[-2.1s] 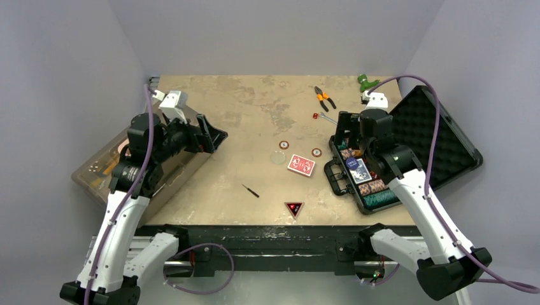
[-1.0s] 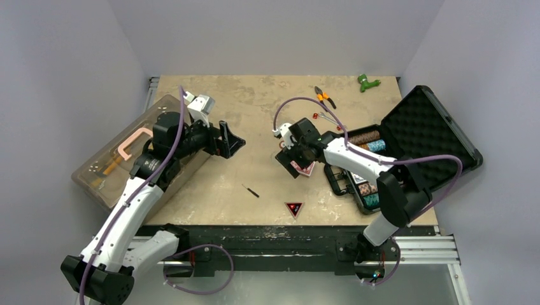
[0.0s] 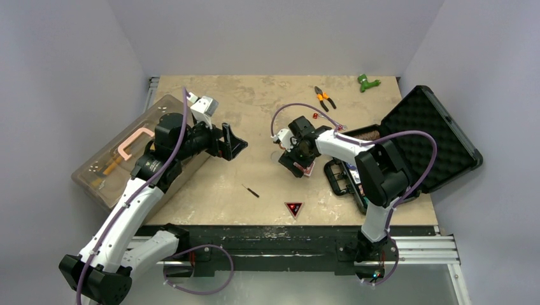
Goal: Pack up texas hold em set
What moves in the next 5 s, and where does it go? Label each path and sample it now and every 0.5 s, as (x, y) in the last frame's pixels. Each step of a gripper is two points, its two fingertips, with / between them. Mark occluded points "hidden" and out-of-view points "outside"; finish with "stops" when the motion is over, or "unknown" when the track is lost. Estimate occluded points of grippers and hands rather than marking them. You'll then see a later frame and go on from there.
red playing card deck: (301, 165) (302, 165) (303, 165) hidden hidden (379, 161) (384, 164) stops
robot's left gripper: (228, 134)/(247, 143) (228, 134)/(247, 143) (226, 133)/(245, 143) (231, 138)/(249, 152) (230, 143)/(250, 161) stops
robot's right gripper: (295, 175)/(305, 161) (296, 172)/(303, 161) (300, 166)/(308, 156) (332, 146)/(343, 136) (376, 158)/(388, 149) (374, 160)/(387, 153) (378, 164)/(390, 157) (377, 163)/(389, 157) (376, 164)/(389, 158) (374, 163)/(387, 158) (366, 165)/(388, 158)

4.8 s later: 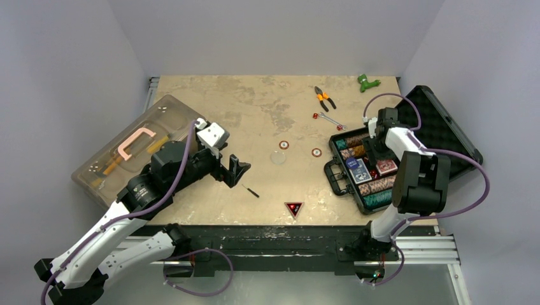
robot's left gripper: (230, 145)/(251, 164) (231, 145)/(251, 165) (233, 147)/(252, 166) (233, 147)/(253, 167) (233, 147)/(253, 167) (234, 147)/(254, 167) (227, 142)/(250, 160) (227, 138)/(250, 153) (233, 134)/(256, 151) stops
robot's right gripper: (374, 164)/(387, 160) (368, 162)/(390, 156) (392, 165)/(395, 164) (378, 165)/(379, 164) (389, 169)/(389, 169) (378, 160)/(391, 158) (324, 147)/(347, 147) (281, 205)/(304, 200) (282, 213)/(303, 203) stops

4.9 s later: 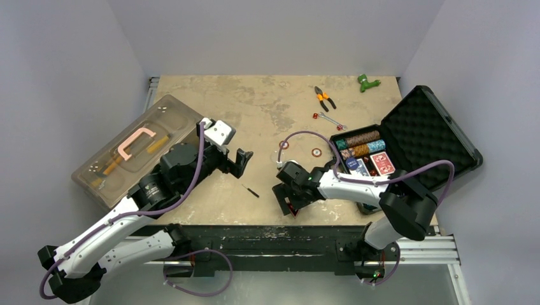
black and red triangular button: (294, 209) (294, 209) (294, 208) (313, 181) (355, 166) (381, 163) (381, 164) (381, 164) hidden hidden hidden
robot's right gripper: (284, 212)/(303, 204) (287, 211)/(303, 203) (288, 210)/(300, 203) (294, 194)/(307, 190) (361, 154)/(372, 163) (382, 154)/(387, 166) (381, 156)/(385, 168) (380, 158)/(384, 170) (382, 148)/(393, 169) (309, 145)/(331, 146) (304, 149)/(318, 150)

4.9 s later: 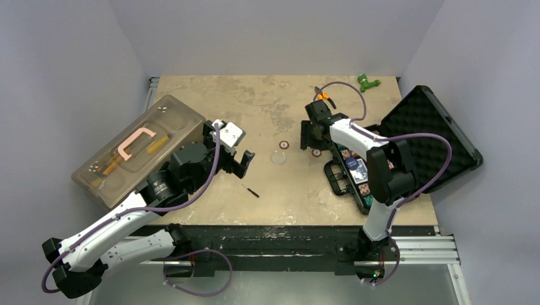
red and white poker chip: (316, 152) (316, 152) (316, 152) (316, 152) (317, 152) (318, 154) (317, 154) (314, 152) (310, 149) (306, 147) (302, 144)
robot's left gripper: (232, 134)/(255, 153) (233, 135)/(255, 153) (233, 135)/(256, 154) (234, 135)/(256, 154) (234, 135)/(257, 154) (236, 137)/(258, 156) (245, 143)/(267, 159) (247, 142)/(268, 147) (264, 133)/(277, 127) (275, 123)/(283, 113) (287, 133)/(295, 125)
robot's right gripper: (304, 149)/(318, 149) (309, 150)/(322, 152) (311, 151)/(321, 153) (313, 151)/(322, 152) (313, 151)/(321, 152) (313, 151)/(320, 152) (314, 154)/(320, 155) (311, 151)/(317, 151) (307, 148)/(313, 148) (304, 146)/(310, 146) (298, 143)/(304, 142)

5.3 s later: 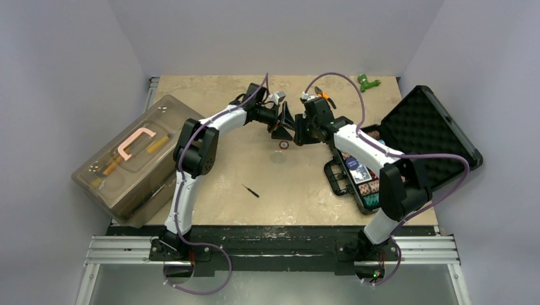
red and white poker chip: (300, 142) hidden hidden hidden (290, 136) (295, 138) (299, 135) (316, 125) hidden hidden hidden
robot's left gripper: (294, 138)/(300, 131) (298, 137)/(301, 133) (298, 138)/(299, 137) (295, 140)/(295, 140) (290, 134)/(290, 134) (296, 135)/(296, 135) (297, 135)/(297, 135) (277, 130)/(291, 128) (274, 136)/(292, 138) stops
robot's right gripper: (295, 140)/(301, 140) (293, 137)/(299, 137) (293, 138)/(300, 137) (287, 141)/(308, 137) (297, 149)/(304, 153) (295, 136)/(295, 138) (296, 142)/(296, 142) (326, 127)/(326, 127) (357, 145)/(357, 145) (354, 153)/(354, 153) (354, 152)/(354, 152)

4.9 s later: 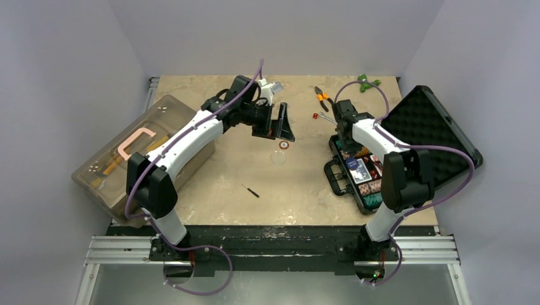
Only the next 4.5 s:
robot's left gripper: (277, 138)/(294, 139) (277, 139)/(294, 140) (277, 140)/(294, 140) (278, 140)/(294, 140) (278, 140)/(294, 141) (278, 140)/(294, 140) (278, 139)/(294, 140) (278, 139)/(294, 139) (266, 137)/(286, 140) (274, 135)/(291, 138)
robot's right gripper: (354, 152)/(354, 152) (346, 151)/(346, 151) (351, 150)/(351, 150) (354, 151)/(354, 151) (354, 149)/(354, 149) (352, 149)/(352, 149) (349, 151)/(355, 150) (343, 147)/(348, 146) (323, 133)/(342, 138) (327, 145)/(350, 148)

